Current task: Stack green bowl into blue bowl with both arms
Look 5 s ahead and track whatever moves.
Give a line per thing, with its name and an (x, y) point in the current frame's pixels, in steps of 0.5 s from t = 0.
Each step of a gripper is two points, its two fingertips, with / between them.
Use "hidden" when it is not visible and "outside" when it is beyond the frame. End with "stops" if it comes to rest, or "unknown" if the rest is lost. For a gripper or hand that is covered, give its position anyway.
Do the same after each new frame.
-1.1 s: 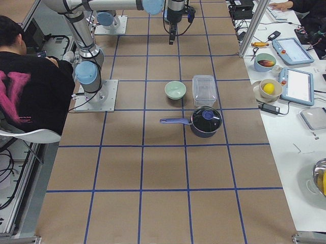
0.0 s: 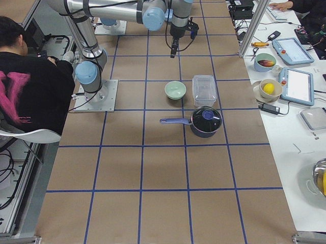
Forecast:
green bowl: (175, 90) (175, 90) (175, 90) (173, 90) (171, 89) (173, 85) (175, 81) (176, 76) (177, 68) (180, 50) (180, 47)
blue bowl: (170, 16) (170, 16) (171, 16) (174, 17) (177, 18) (179, 36) hidden hidden hidden (183, 53) (183, 53)
left gripper: (172, 58)/(173, 55) (175, 81)/(176, 78) (176, 98)/(176, 94) (173, 99)/(173, 96) (170, 100)/(170, 98) (174, 96)/(175, 94) (177, 91)/(177, 89) (178, 87)/(178, 85) (178, 78)/(179, 76) (179, 58)/(180, 56) (180, 54)/(180, 52)
right gripper: outside outside (171, 22)/(171, 19) (174, 23)/(175, 20) (178, 24)/(178, 22) (180, 41)/(181, 39) (183, 44)/(184, 42) (186, 35)/(187, 33) (188, 29)/(189, 26) outside outside

